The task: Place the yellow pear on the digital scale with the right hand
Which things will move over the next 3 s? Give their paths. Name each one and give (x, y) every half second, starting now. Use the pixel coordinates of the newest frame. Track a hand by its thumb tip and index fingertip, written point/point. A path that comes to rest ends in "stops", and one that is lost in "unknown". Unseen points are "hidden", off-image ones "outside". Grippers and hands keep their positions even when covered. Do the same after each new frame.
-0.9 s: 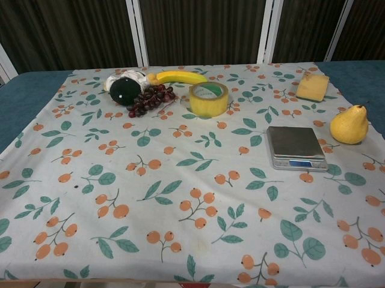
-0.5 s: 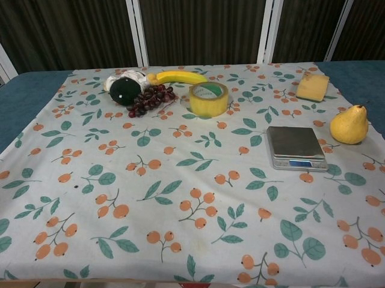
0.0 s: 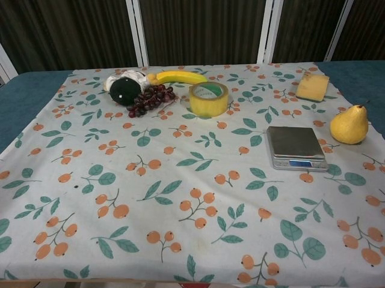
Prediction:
yellow pear: (350, 125) (350, 125) (350, 125) (343, 120) (314, 123) (296, 127) (297, 127)
five-fingered robot hand: outside (354, 133)/(350, 79) (340, 142)/(335, 107) (331, 137)/(332, 107) (306, 142)/(301, 111) (301, 148)/(288, 95) (315, 137)/(303, 74)

